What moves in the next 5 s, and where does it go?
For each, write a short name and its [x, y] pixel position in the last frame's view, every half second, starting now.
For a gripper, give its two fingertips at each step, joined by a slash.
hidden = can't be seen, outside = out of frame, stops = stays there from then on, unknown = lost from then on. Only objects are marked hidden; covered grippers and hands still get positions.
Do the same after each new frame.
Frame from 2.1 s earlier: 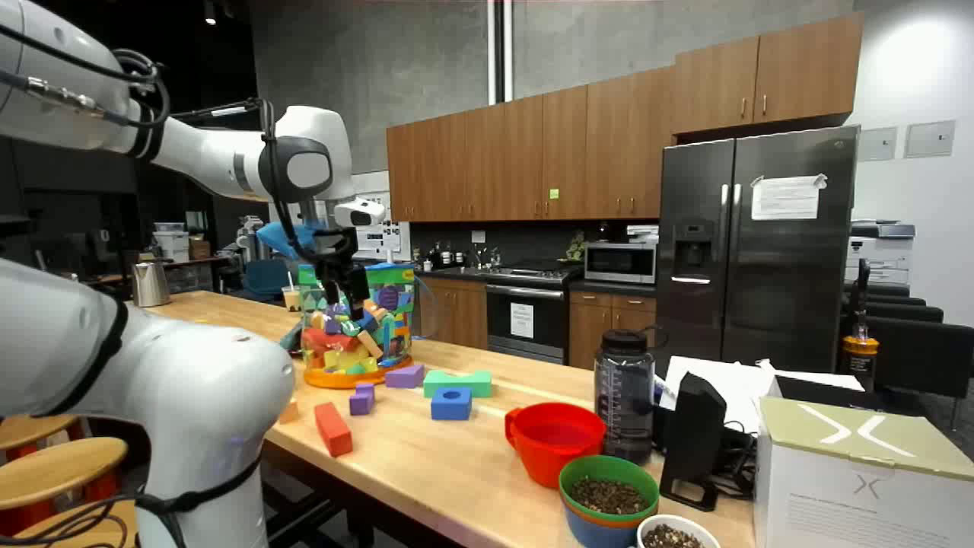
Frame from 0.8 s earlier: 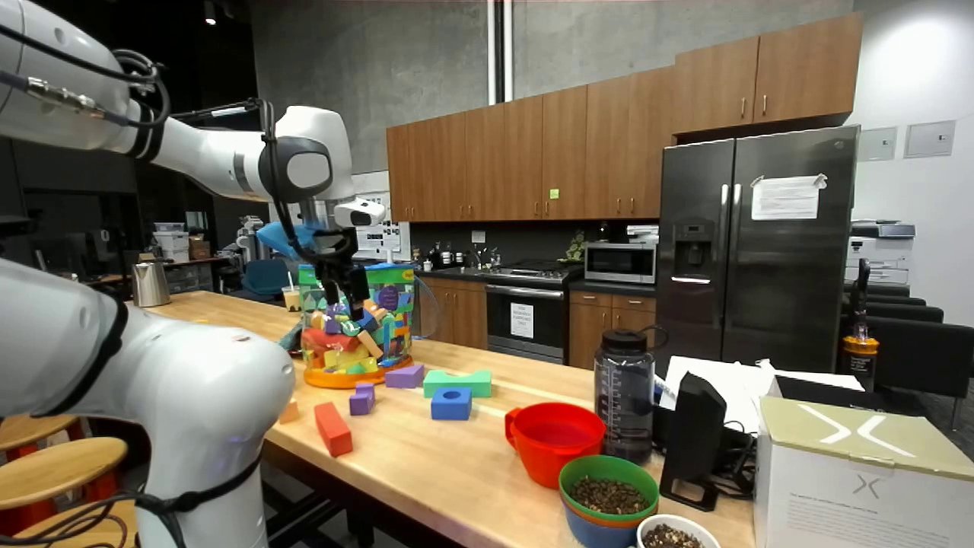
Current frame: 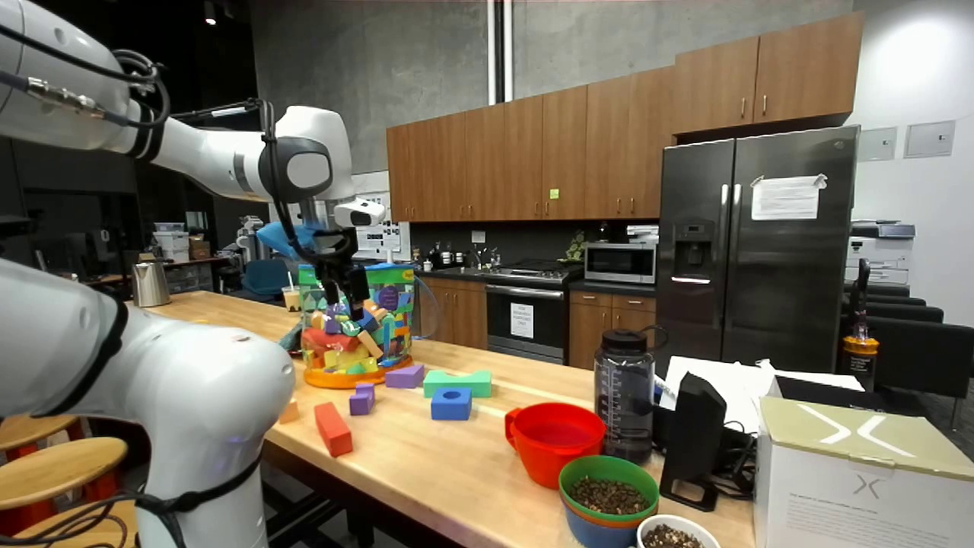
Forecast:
gripper: [358, 321]/[335, 306] [358, 319]/[335, 305] [356, 335]/[332, 323] [336, 366]/[310, 356] [311, 385]/[284, 374] [306, 389]/[279, 378] [311, 387]/[280, 377] [323, 380]/[284, 374] [342, 385]/[300, 386] [343, 392]/[302, 393] [342, 397]/[302, 397]

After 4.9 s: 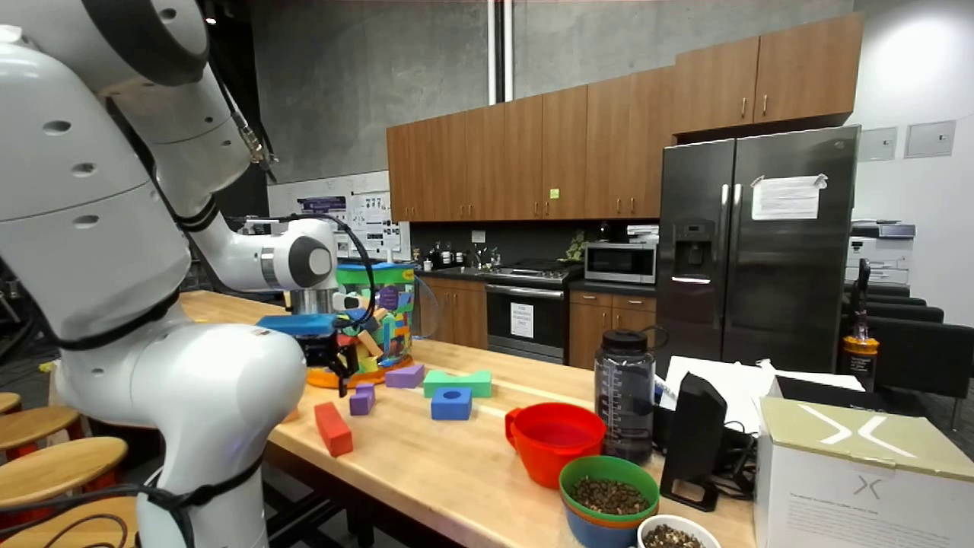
long red foam block: [332, 428] [332, 428] [332, 428] [330, 428] [322, 432] [296, 436] [282, 444] [295, 436] [345, 412] [401, 384] [423, 362]
gripper: [342, 397]/[301, 397] [338, 401]/[300, 399] [344, 406]/[306, 408] [348, 411]/[310, 414] [336, 419]/[300, 420] [319, 424]/[294, 422] [311, 427]/[297, 426] [320, 422]/[306, 421] [366, 397]/[352, 399] [428, 359]/[415, 364] [435, 342]/[423, 346]

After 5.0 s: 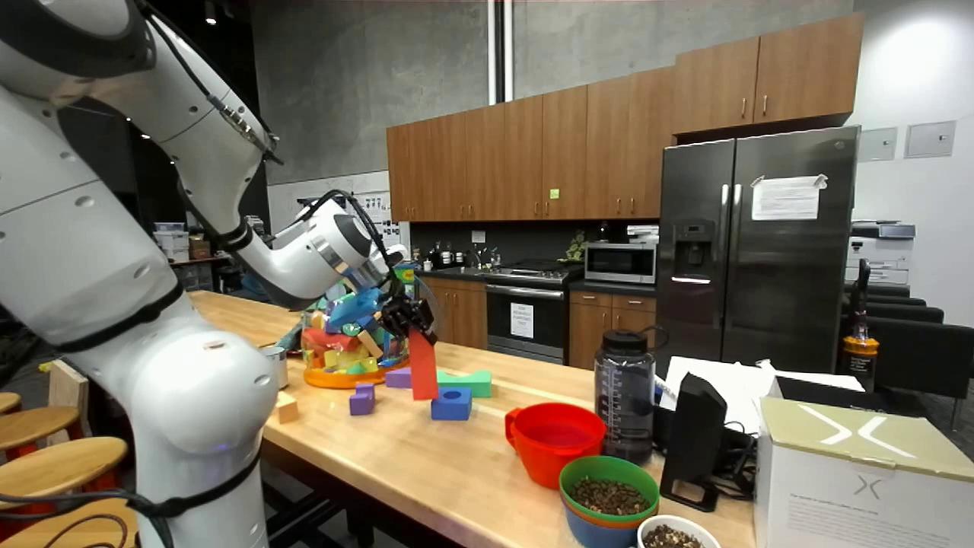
long red foam block: [423, 362] [403, 379] [392, 384] [382, 387] stops
gripper: [435, 342]/[423, 346] [416, 355]/[404, 358] [405, 358]/[393, 361] [392, 371]/[370, 375] [389, 382]/[360, 384] [381, 381]/[352, 381] [380, 349]/[350, 352] [380, 340]/[350, 344] [380, 340]/[350, 344] [380, 340]/[350, 344] [394, 322]/[363, 328]

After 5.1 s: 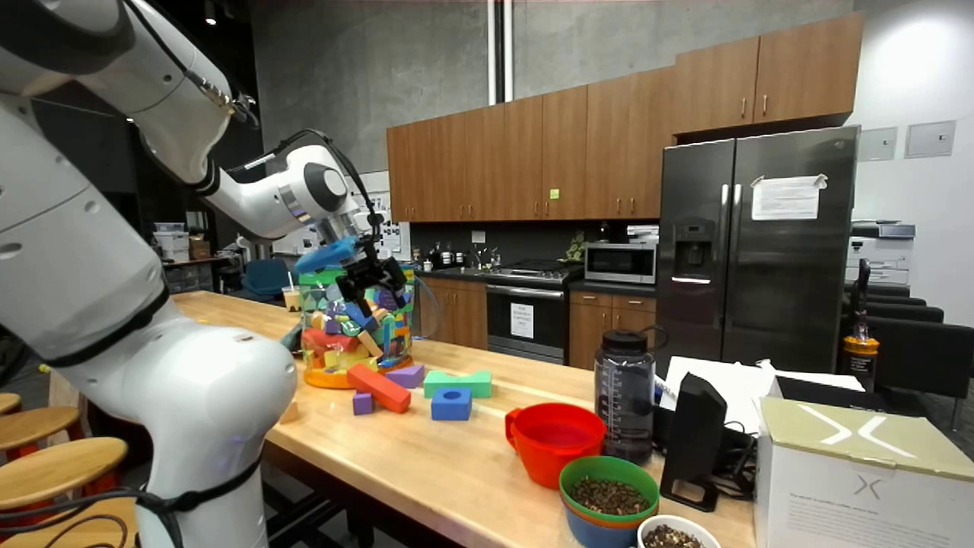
gripper: [405, 303]/[374, 312] [426, 257]/[394, 268] [428, 255]/[397, 265] [429, 253]/[398, 262] [441, 218]/[410, 229] [411, 225]/[380, 230] [395, 241]/[364, 242] [390, 249]/[358, 248] [389, 250]/[358, 250] [371, 263]/[339, 262] [364, 276]/[331, 273]

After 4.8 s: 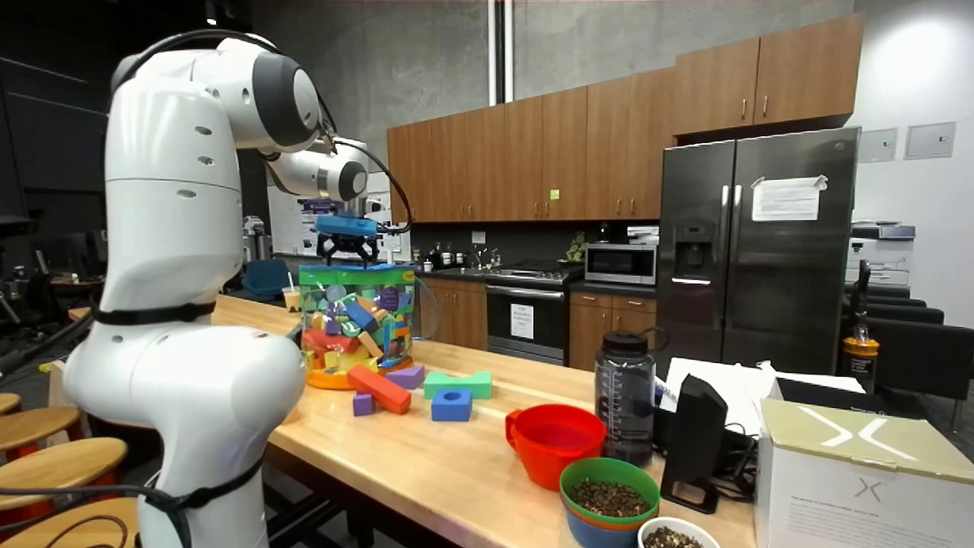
gripper: [364, 273]/[331, 270] [364, 277]/[331, 274] [359, 287]/[326, 284] [357, 291]/[325, 288] [372, 287]/[341, 290] [381, 284]/[351, 290] [380, 284]/[350, 291] [380, 293]/[350, 299] [387, 289]/[359, 299] [400, 279]/[375, 294] [400, 280]/[375, 295]

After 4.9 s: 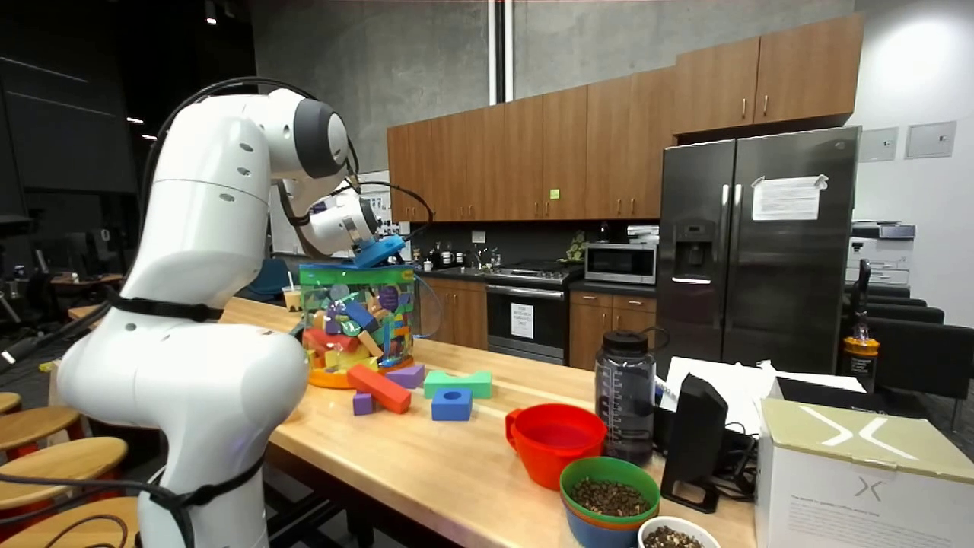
gripper: [400, 279]/[375, 294] [397, 287]/[371, 301] [392, 294]/[374, 304] stops

